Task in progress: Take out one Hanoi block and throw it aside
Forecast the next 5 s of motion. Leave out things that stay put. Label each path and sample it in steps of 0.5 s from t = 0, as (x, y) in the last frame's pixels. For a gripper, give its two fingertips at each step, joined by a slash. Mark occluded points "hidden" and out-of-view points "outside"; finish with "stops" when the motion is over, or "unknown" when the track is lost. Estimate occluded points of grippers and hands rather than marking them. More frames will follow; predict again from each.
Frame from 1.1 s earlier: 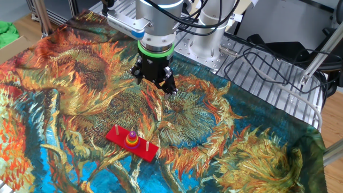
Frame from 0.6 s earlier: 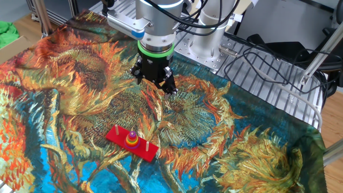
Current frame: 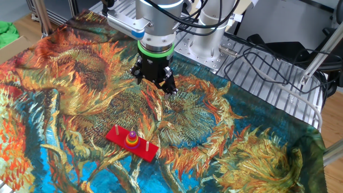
gripper: (166, 96)/(140, 82) (165, 96)/(142, 83) (159, 97)/(148, 90) (154, 94)/(154, 94) (154, 95)/(154, 95) (152, 103)/(152, 103) (146, 113)/(146, 113) (141, 119)/(141, 119) (138, 124)/(136, 123) (137, 130)/(132, 128) (136, 133)/(131, 130)

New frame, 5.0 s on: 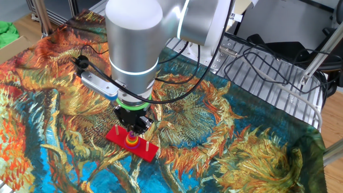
small purple Hanoi ring: (132, 134) (132, 134) (132, 134) (132, 134) (132, 134) (132, 134) (133, 133) (135, 131) (139, 127) (148, 121) (154, 116)
gripper: (136, 134)/(131, 131) (136, 135)/(131, 132) (136, 135)/(131, 132) (136, 136)/(129, 131) (137, 137)/(128, 131) (135, 135)/(130, 133) (134, 134)/(130, 132) (136, 132)/(132, 130) (144, 126)/(140, 123) (153, 120)/(149, 118) (158, 116)/(154, 114)

